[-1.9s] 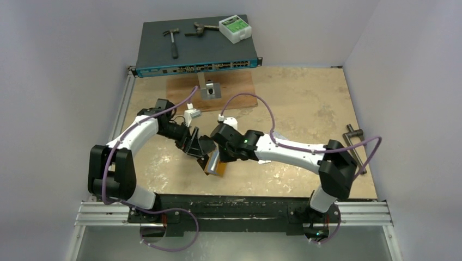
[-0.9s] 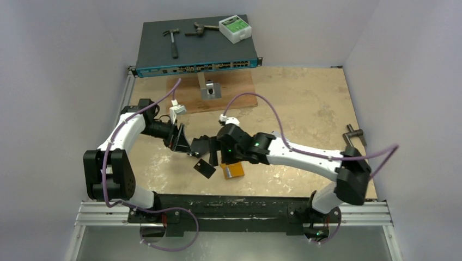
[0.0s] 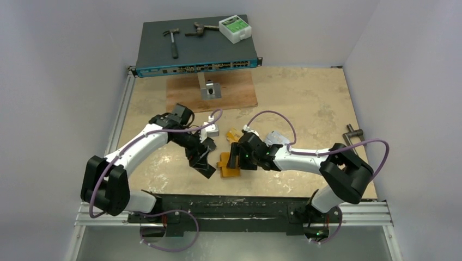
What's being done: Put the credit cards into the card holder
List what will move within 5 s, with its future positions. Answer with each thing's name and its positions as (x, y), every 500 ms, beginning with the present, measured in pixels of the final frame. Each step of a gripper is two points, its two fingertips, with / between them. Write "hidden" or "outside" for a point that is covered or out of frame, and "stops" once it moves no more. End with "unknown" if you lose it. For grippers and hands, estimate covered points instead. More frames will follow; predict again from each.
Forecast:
orange card holder: (230, 164) (229, 165) (228, 166) (227, 167) hidden hidden (238, 165) (236, 168) (235, 170) (234, 171) (233, 174)
robot's left gripper: (206, 153)/(209, 168) (214, 149)/(217, 166) (214, 152)/(216, 170) (214, 152)/(216, 169) (194, 115)/(206, 135) (176, 129)/(190, 148) (165, 132)/(183, 150) (165, 132)/(183, 149) (179, 135)/(192, 151) (196, 148)/(199, 168) (221, 158)/(216, 177)
robot's right gripper: (228, 166)/(241, 167) (228, 167)/(234, 169) (229, 170)/(235, 173) (226, 171)/(227, 172) (240, 151)/(242, 152) (248, 166)/(249, 166) (243, 171)/(244, 170) (227, 186)/(237, 175) (248, 155)/(260, 153) (246, 162)/(256, 162) (240, 165)/(252, 166)

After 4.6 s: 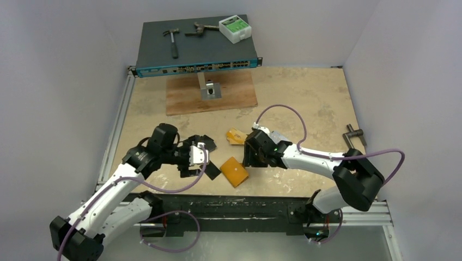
robot's left gripper: (203, 150)/(203, 171) (223, 158)/(218, 177) (230, 157)/(223, 173) (232, 155)/(225, 171) (227, 155)/(221, 171) (227, 155)/(221, 170) (229, 156)/(221, 172) (226, 162)/(222, 169) (227, 156)/(222, 165) stops
robot's right gripper: (243, 163)/(253, 163) (241, 167)/(253, 168) (232, 170)/(242, 173) (230, 167)/(235, 168) (238, 167)/(241, 167) (239, 171)/(245, 173) (233, 168)/(236, 169) (228, 171)/(230, 171) (242, 161)/(242, 162) (241, 168)/(241, 168) (231, 173)/(232, 174)

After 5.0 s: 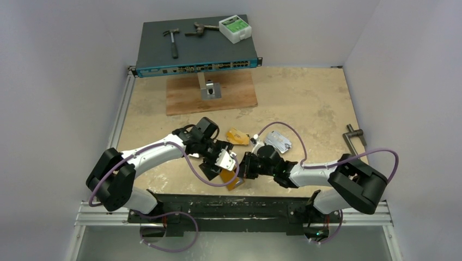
robot's left gripper: (229, 154)/(222, 168) (222, 166)/(220, 170) (220, 170)/(219, 171) (219, 171)/(219, 172) (219, 171)/(218, 172) (217, 172)/(217, 173) (217, 173)/(216, 174) (223, 161)/(217, 173) (211, 149)/(212, 165) (214, 135)/(221, 153) (220, 166)/(220, 178)
robot's right gripper: (231, 173)/(232, 173) (226, 173)/(227, 173) (230, 164)/(242, 164) (232, 170)/(247, 166) (233, 169)/(243, 166) (241, 164)/(247, 162) (240, 163)/(243, 162) (239, 162)/(241, 162) (244, 170)/(245, 170) (247, 177)/(248, 178) (251, 181)/(252, 181)

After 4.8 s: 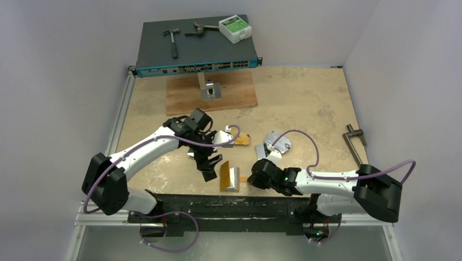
robot's left gripper: (211, 156)/(213, 171) (225, 163)/(227, 173) (234, 169)/(234, 179) (234, 170)/(234, 179) (234, 170)/(235, 177) (224, 148)/(228, 158) (211, 124)/(221, 135) (213, 145)/(210, 167) (224, 173)/(212, 184) (229, 184)/(219, 190) (231, 185)/(228, 186)
robot's right gripper: (249, 180)/(250, 180) (253, 183)/(254, 183) (252, 183)/(253, 184) (255, 179)/(260, 183) (251, 175)/(259, 179) (250, 176)/(258, 180) (245, 168)/(254, 171) (245, 170)/(254, 172) (243, 171)/(251, 172) (243, 174)/(249, 175) (244, 177)/(250, 177)

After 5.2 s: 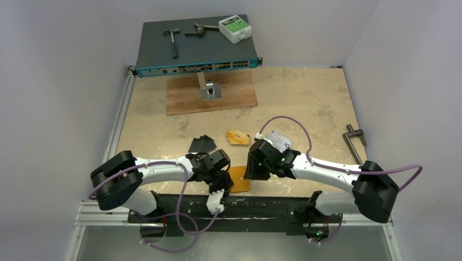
robot's right gripper: (245, 177)/(251, 177) (244, 172)/(251, 172) (244, 175)/(250, 175) (249, 172)/(251, 172) (253, 172)/(254, 172) (250, 175)/(251, 175) (244, 176)/(245, 176) (241, 177)/(242, 177) (240, 177)/(241, 177) stops

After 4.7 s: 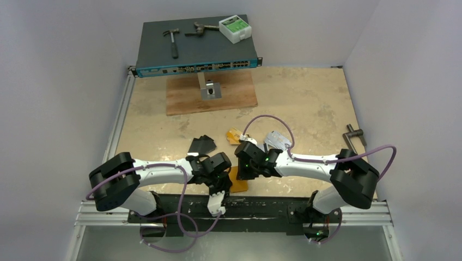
orange card holder: (238, 179) (238, 179) (238, 179) (238, 179) (238, 179) (239, 179) (243, 181) (247, 178) stops
robot's left gripper: (231, 185)/(229, 186) (231, 185)/(229, 186) (231, 185)/(229, 186) (231, 185)/(229, 186) (231, 186)/(229, 186) (231, 185)/(229, 186) (230, 185)/(228, 186) (225, 188)/(223, 188) (228, 160)/(225, 164) (178, 108)/(184, 115) (158, 127)/(173, 129)
robot's right gripper: (238, 177)/(239, 177) (238, 179)/(239, 179) (238, 180)/(239, 180) (237, 179)/(238, 179) (238, 180)/(239, 180) (237, 181)/(237, 182) (233, 175)/(242, 179) (231, 165)/(241, 168) (246, 155)/(262, 162) (272, 122)/(293, 129) (303, 120)/(324, 129)

